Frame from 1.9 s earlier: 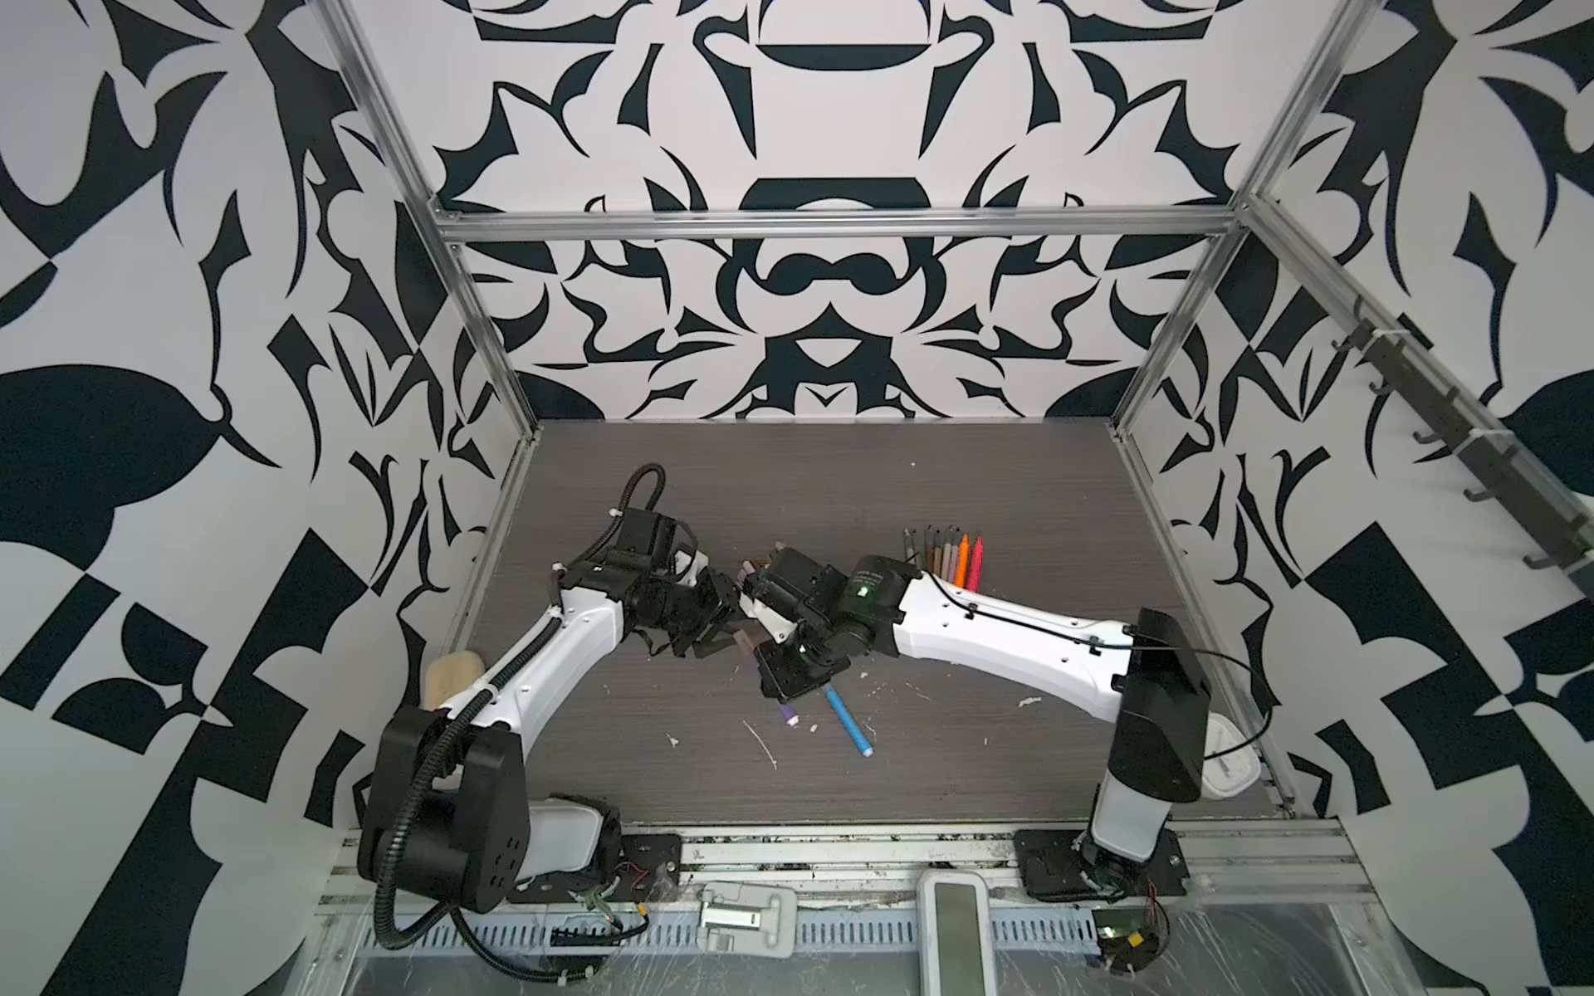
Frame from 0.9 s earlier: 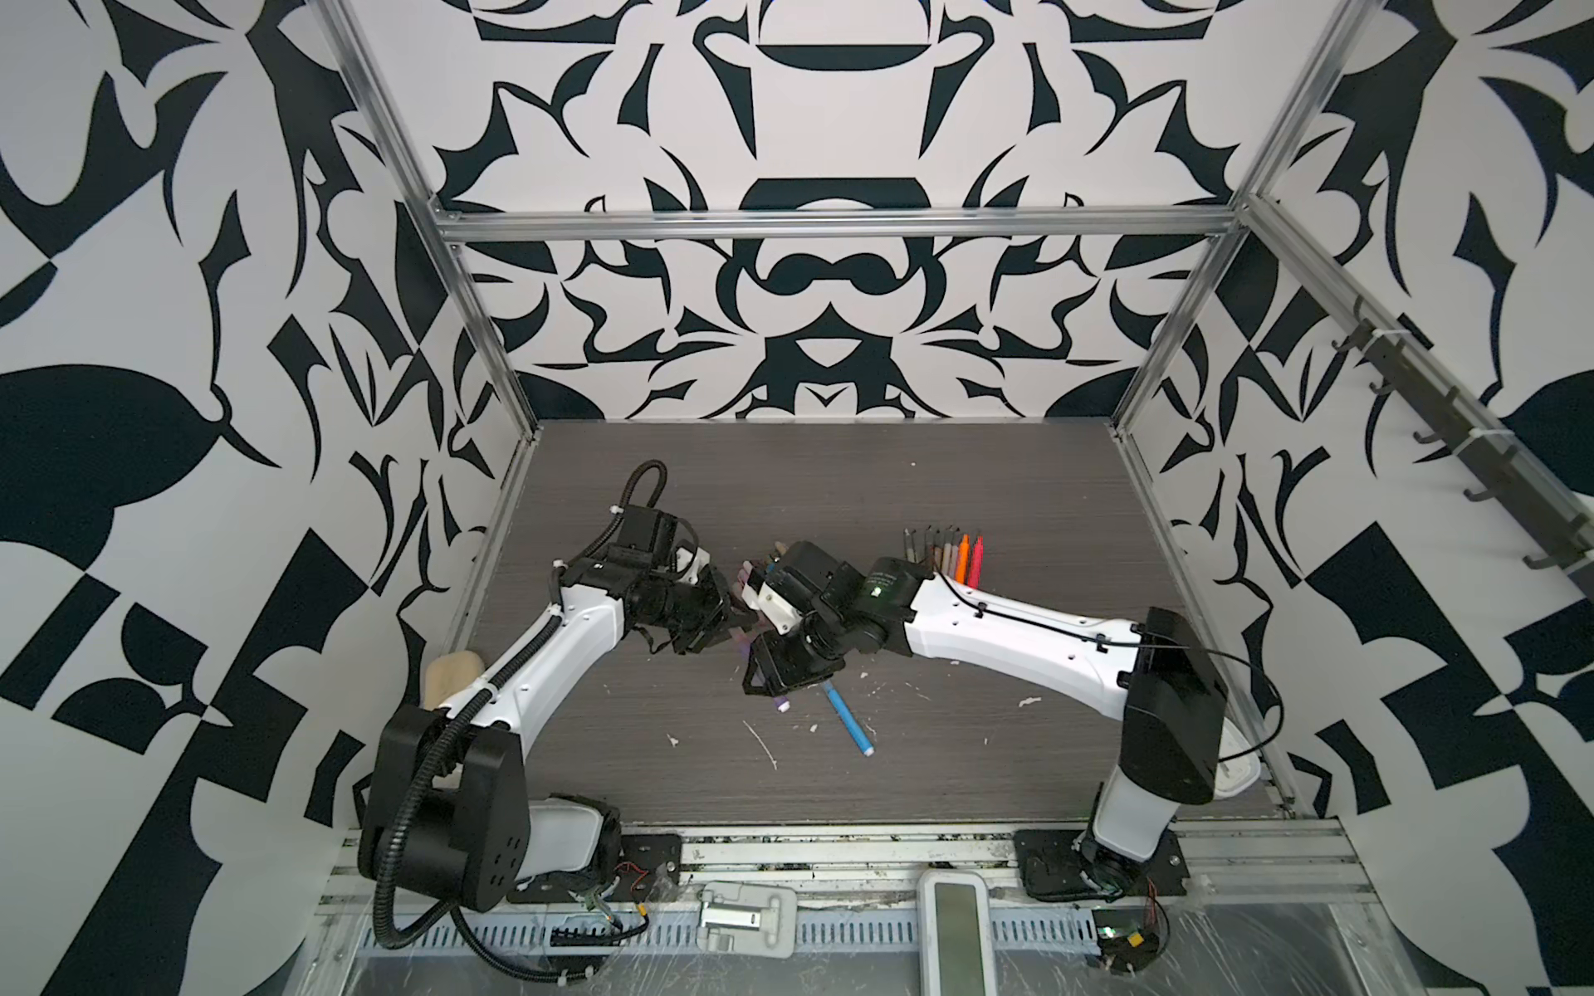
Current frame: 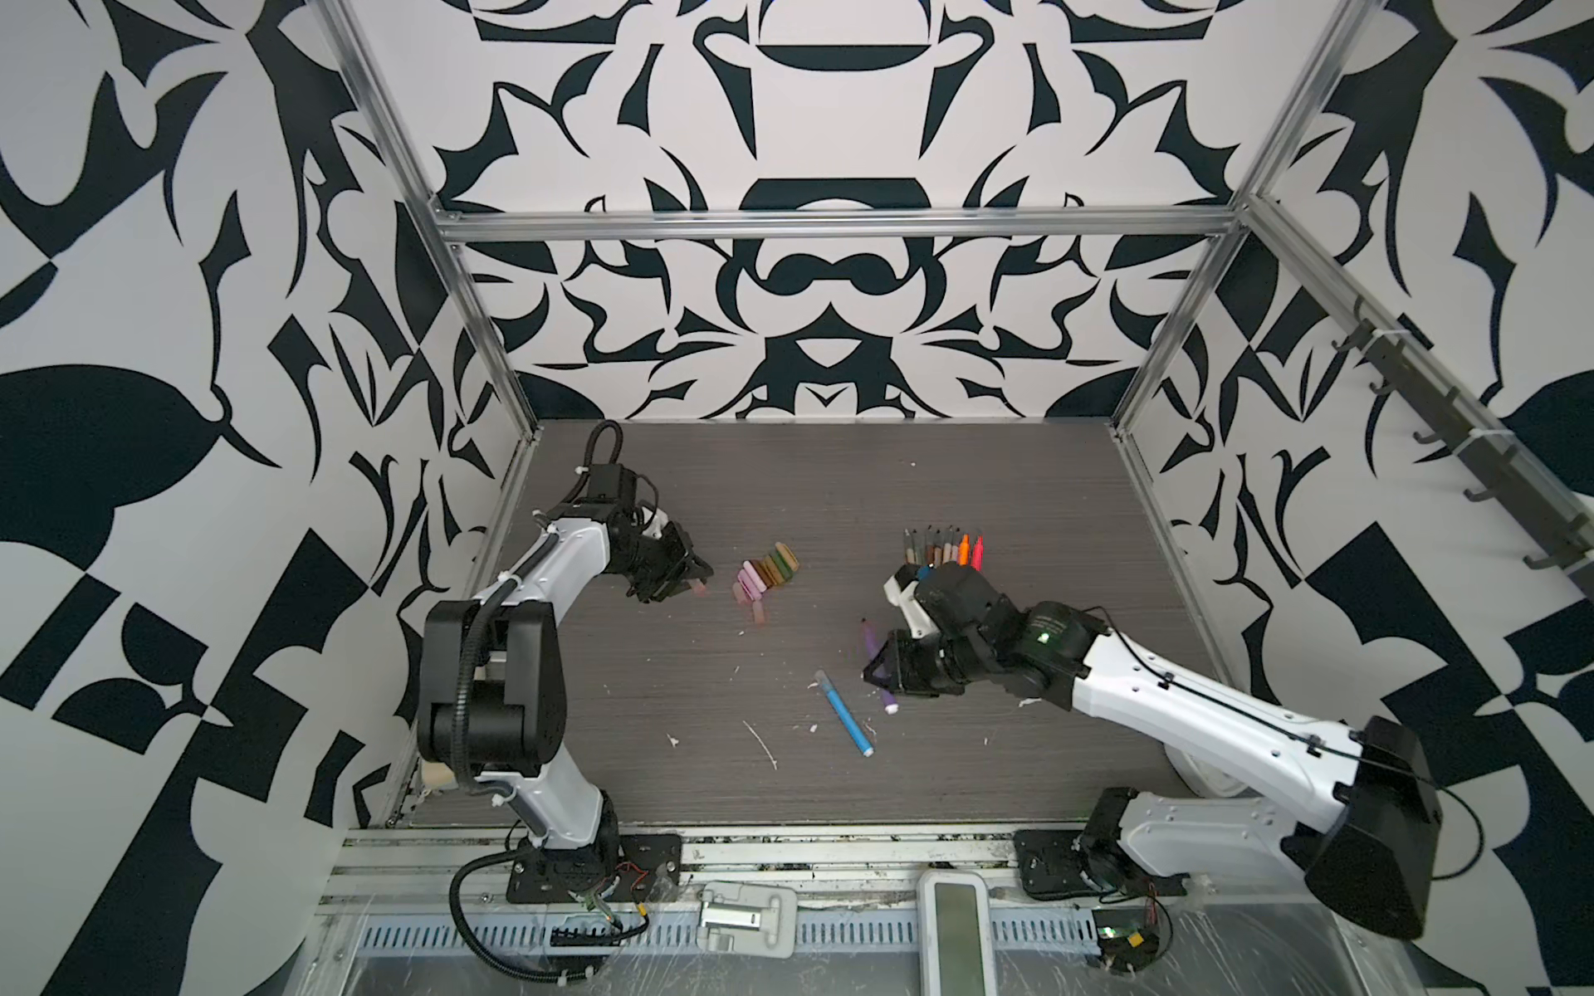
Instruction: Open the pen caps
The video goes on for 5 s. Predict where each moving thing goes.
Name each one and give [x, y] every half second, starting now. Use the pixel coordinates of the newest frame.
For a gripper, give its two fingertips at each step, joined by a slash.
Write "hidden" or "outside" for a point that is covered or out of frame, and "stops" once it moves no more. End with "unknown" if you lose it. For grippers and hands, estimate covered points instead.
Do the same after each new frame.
purple pen: [879, 667] [959, 635] [993, 598] [999, 568] [981, 565] stops
blue pen: [847, 717] [847, 717] [847, 717] [847, 717] [847, 717] [847, 717] [847, 717] [846, 716] [829, 710] [792, 697] [756, 685]
translucent pink-purple pen cap: [700, 588] [715, 615] [733, 615] stops
translucent blue pen cap: [824, 682] [824, 682] [824, 682] [824, 682] [824, 682] [824, 682] [824, 682] [823, 682] [807, 676] [770, 661] [734, 648]
translucent red pen cap: [760, 613] [760, 613] [782, 606] [804, 600] [809, 600] [809, 600] [809, 600] [809, 600] [809, 600] [809, 600] hidden
robot's left gripper: [705, 577]/[710, 572] [722, 617]/[729, 610] [720, 615]/[741, 598] [715, 611]/[736, 592] [711, 621]/[732, 601] [713, 621]/[733, 600] [713, 628]/[732, 605] [713, 636]/[730, 613] [714, 650]/[732, 624] [734, 666]/[754, 640] [739, 661]/[759, 637]
robot's right gripper: [865, 677]/[872, 678] [938, 640]/[946, 642] [1002, 586]/[1008, 591] [990, 574]/[995, 578] [975, 561]/[993, 574] [973, 555]/[994, 566] [863, 718]/[889, 708] [850, 739]/[875, 725] [853, 742]/[859, 738] [792, 715]/[798, 711] [768, 711]/[774, 707]

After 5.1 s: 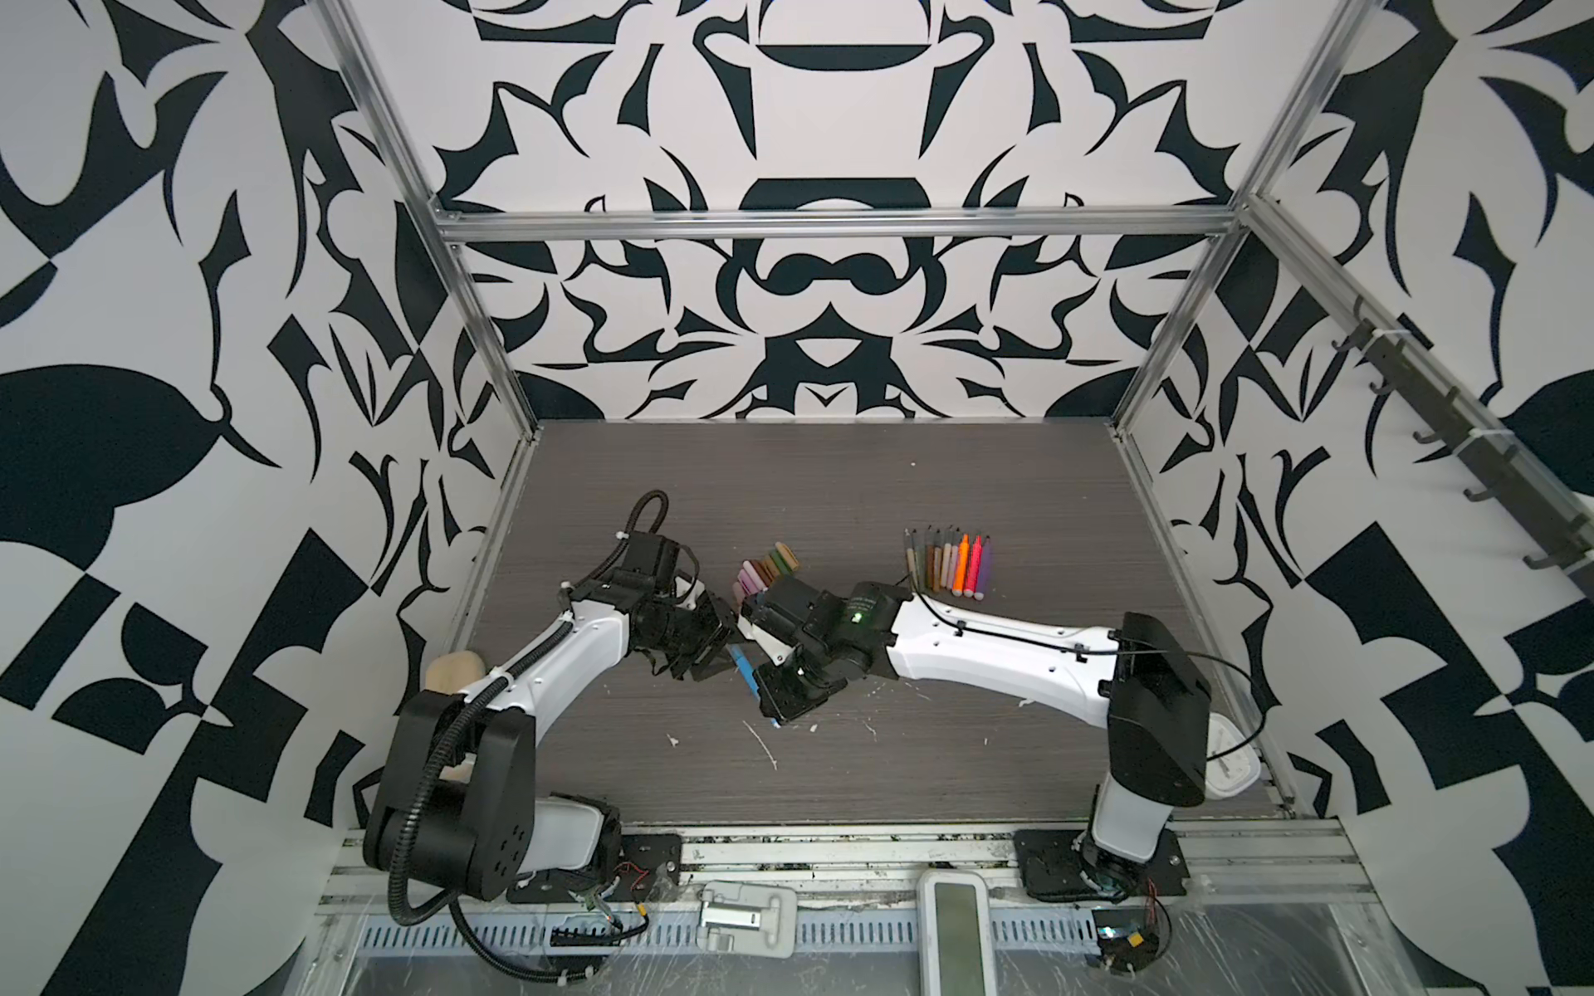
blue pen: [752, 685] [745, 687] [745, 687] [742, 683] [740, 667] [826, 705] [857, 675] [858, 676] [905, 642] [991, 580] [1011, 569]
translucent blue pen cap: [730, 647] [720, 650] [720, 647] [720, 645] [712, 627] [694, 599] [697, 630] [727, 630] [745, 630] stops
robot's left gripper: [739, 660]/[758, 638] [744, 652]/[752, 643] [745, 646]/[749, 642] [744, 642]/[749, 637] [736, 621]/[740, 616] [706, 587]/[710, 582] [711, 632]/[715, 627] [715, 632]/[724, 623] [715, 630]/[724, 621] [716, 614]/[725, 604] [706, 610]/[715, 599]
robot's right gripper: [765, 710]/[771, 706] [755, 715]/[762, 711] [753, 716]/[762, 711] [738, 714]/[760, 703] [743, 702]/[750, 699] [833, 745]/[840, 742] [854, 711]/[862, 710] [856, 713]/[864, 713] [875, 682]/[882, 683] [999, 585]/[1006, 589] [1002, 588]/[1009, 591]

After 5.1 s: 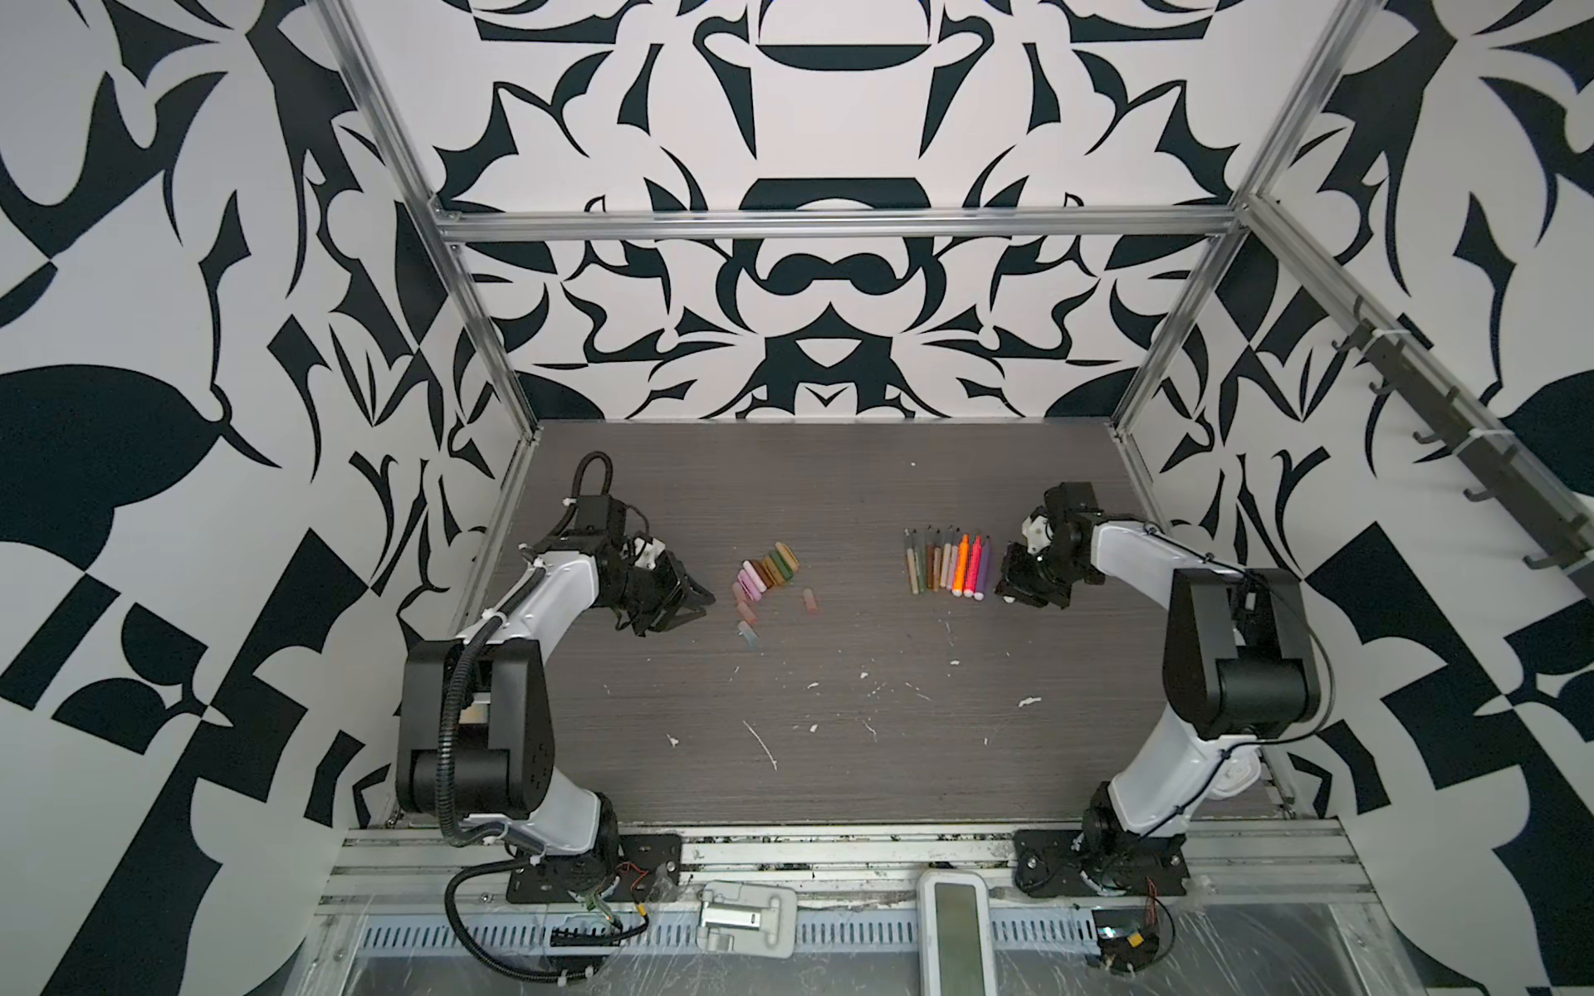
robot's left gripper: [705, 610]/[714, 600] [704, 613]/[712, 602] [704, 613]/[712, 602] [704, 613]/[712, 602] [704, 613]/[712, 602] [704, 613]/[712, 602] [703, 613]/[712, 602] [702, 612]/[710, 601] [701, 610]/[709, 599] [681, 607]/[709, 572] [608, 577]/[653, 532]
robot's right gripper: [999, 591]/[1005, 594] [990, 586]/[998, 590] [988, 579]/[1002, 587] [981, 573]/[1001, 585] [978, 565]/[1002, 581] [981, 564]/[1005, 580] [979, 563]/[1001, 578] [969, 563]/[990, 576] [974, 557]/[1001, 573] [996, 544]/[1040, 565] [1016, 561]/[1076, 570]

